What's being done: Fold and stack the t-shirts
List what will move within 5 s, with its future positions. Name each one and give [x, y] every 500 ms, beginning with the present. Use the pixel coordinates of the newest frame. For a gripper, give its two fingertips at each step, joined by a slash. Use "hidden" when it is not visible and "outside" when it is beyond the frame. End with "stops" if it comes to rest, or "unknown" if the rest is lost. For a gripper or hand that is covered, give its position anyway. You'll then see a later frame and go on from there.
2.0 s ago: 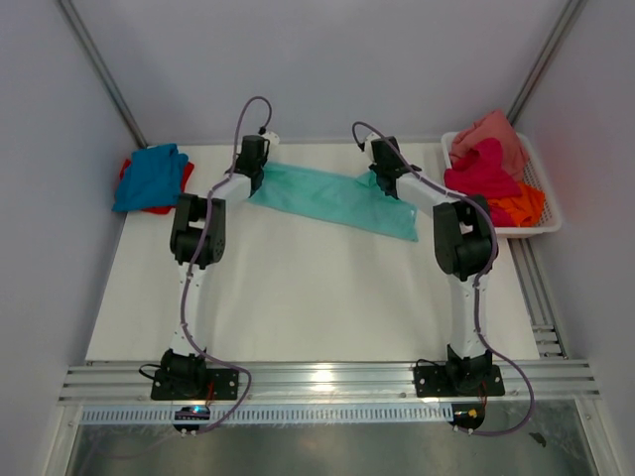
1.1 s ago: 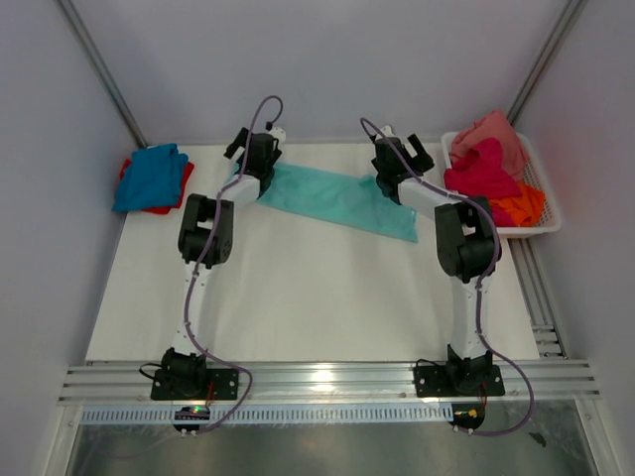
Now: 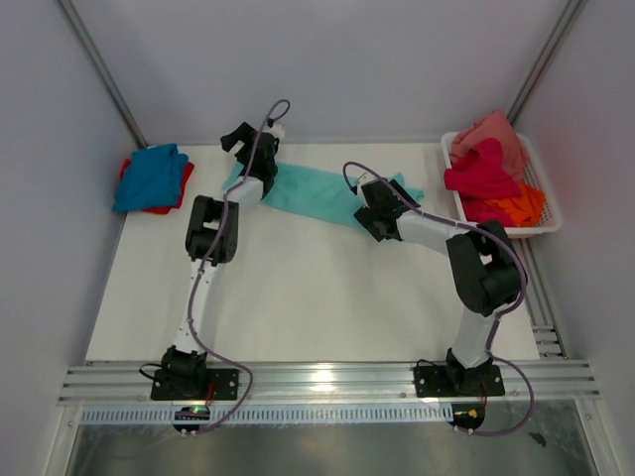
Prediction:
robot's left gripper: [223, 138]/[244, 152] [202, 104]/[235, 113] [235, 179]/[262, 192] [241, 180]/[266, 193] [249, 188]/[272, 200] [250, 190]/[273, 202] [248, 168]/[273, 180] [252, 163]/[276, 175] [250, 179]/[273, 191] [245, 182]/[269, 194] [245, 183]/[268, 196]
robot's right gripper: [385, 227]/[409, 207] [385, 226]/[408, 206] [388, 221]/[412, 201] [384, 196]/[410, 178] [387, 217]/[410, 199] [388, 218]/[412, 200] [395, 216]/[420, 198] [395, 206]/[421, 189] [399, 215]/[424, 199] stops

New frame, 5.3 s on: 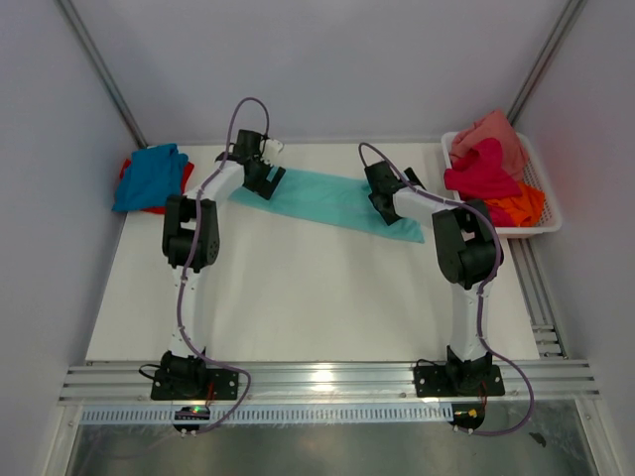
teal t-shirt: [328, 200] [328, 200] [328, 200] [328, 199] [325, 201] [324, 211] [323, 218] [319, 228] [324, 233] [329, 237] [333, 243]
robot's left gripper: [244, 181]/[268, 195] [232, 163]/[258, 177] [227, 165]/[251, 180] [223, 168]/[247, 183] [217, 183]/[241, 199] [224, 212]/[247, 230] [226, 225]/[248, 243] [226, 249]/[246, 267] [233, 260]/[251, 280] [252, 270]/[267, 293] [265, 282]/[278, 306]
robot's right gripper: [403, 215]/[428, 199] [403, 218]/[429, 201] [403, 219]/[428, 202] [401, 214]/[426, 197] [399, 206]/[423, 189] [398, 202]/[423, 185] [398, 201]/[422, 183] [396, 194]/[418, 176] [395, 193]/[418, 175] stops

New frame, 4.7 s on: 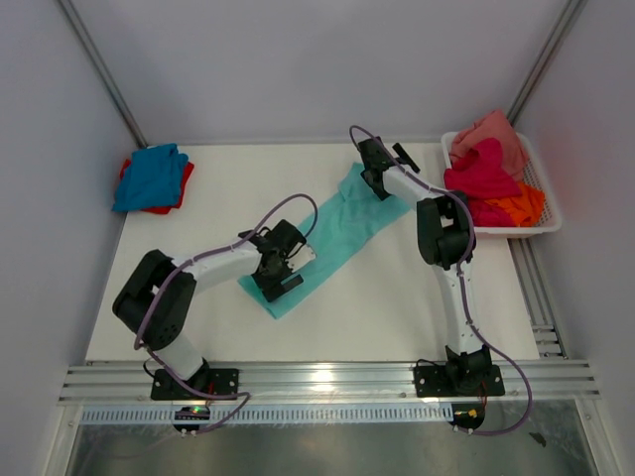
teal t-shirt: [331, 238] [334, 246] [340, 252] [346, 258] [353, 263] stops
robot's left gripper: [256, 274]/[271, 297] [272, 286]/[284, 311] [295, 297]/[301, 324] [321, 310]/[325, 337] [345, 321]/[346, 348] [357, 324]/[358, 352] [364, 325]/[365, 353] [356, 305]/[362, 337] [308, 226]/[325, 259] [239, 163]/[276, 187] [184, 151]/[229, 158]
robot's right gripper: [394, 191]/[416, 172] [392, 189]/[414, 171] [389, 187]/[411, 169] [381, 186]/[403, 167] [369, 186]/[391, 166] [361, 188]/[381, 167] [353, 189]/[373, 168] [354, 187]/[375, 167] [356, 186]/[377, 166] [357, 183]/[379, 163] [364, 177]/[388, 160]

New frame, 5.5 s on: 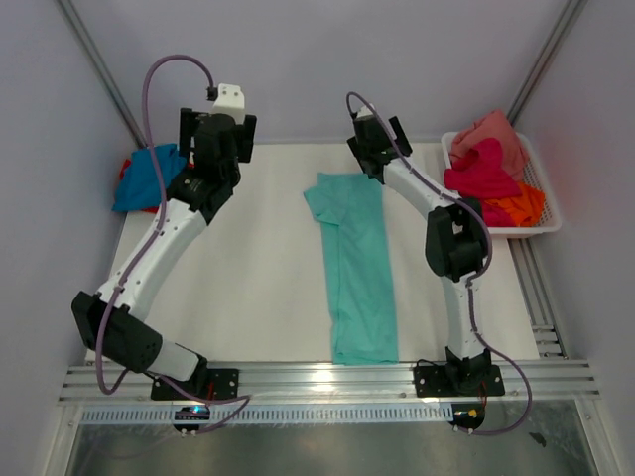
robot's left gripper: [192, 134]/[233, 137] [246, 161]/[278, 172] [229, 177]/[262, 180] [181, 172]/[208, 159] [204, 177]/[225, 167] [211, 198]/[229, 189] [205, 204]/[227, 201] [203, 202]/[225, 200] [204, 205]/[226, 204] stops
robot's right gripper: [376, 159]/[405, 145] [380, 201]/[408, 181] [367, 237]/[392, 217] [360, 257]/[383, 235] [364, 258]/[386, 234] [358, 260]/[378, 236] [344, 249]/[364, 227] [334, 236]/[355, 215] [336, 236]/[357, 216] [339, 224]/[349, 215] [332, 226]/[341, 217]

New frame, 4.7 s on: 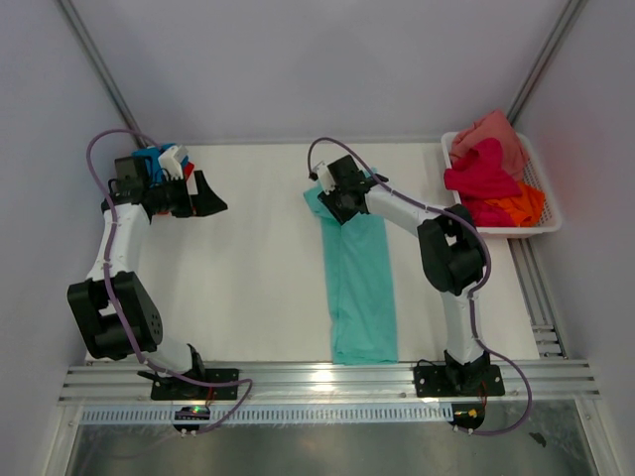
teal t-shirt: [357, 263] [357, 263] [356, 263] [354, 263] [352, 264] [352, 264] [352, 264] [352, 261] [351, 256] [352, 249] [352, 248]
robot's left gripper: [204, 207]/[227, 206] [204, 207]/[227, 206] [205, 208]/[227, 207] [206, 210]/[228, 209] [207, 212]/[228, 210] [207, 211]/[229, 210] [207, 211]/[229, 210] [209, 212]/[230, 211] [211, 216]/[234, 217] [250, 232]/[273, 250] [305, 276]/[317, 307]
robot's right gripper: [337, 219]/[345, 212] [331, 229]/[342, 218] [330, 224]/[332, 222] [326, 222]/[327, 220] [319, 229]/[325, 222] [317, 233]/[337, 211] [330, 195]/[354, 174] [348, 206]/[371, 187] [342, 200]/[365, 182] [346, 194]/[370, 178] [348, 193]/[373, 179]

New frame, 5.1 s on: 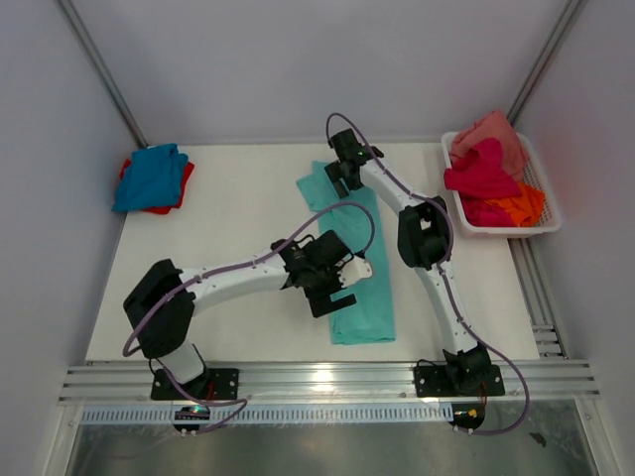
robot's left gripper: [318, 279]/[328, 312] [349, 285]/[354, 323] [354, 295]/[358, 334] [353, 297]/[357, 335] [357, 310]/[357, 348] [358, 327]/[355, 365] [358, 330]/[356, 367] [357, 320]/[356, 357] [357, 320]/[357, 354] [358, 338]/[358, 338] [359, 325]/[359, 325]
robot's right gripper: [348, 193]/[373, 179] [347, 193]/[372, 180] [353, 202]/[380, 189] [365, 171]/[396, 156] [432, 180]/[475, 174] [424, 206]/[462, 196] [420, 210]/[458, 199] stops

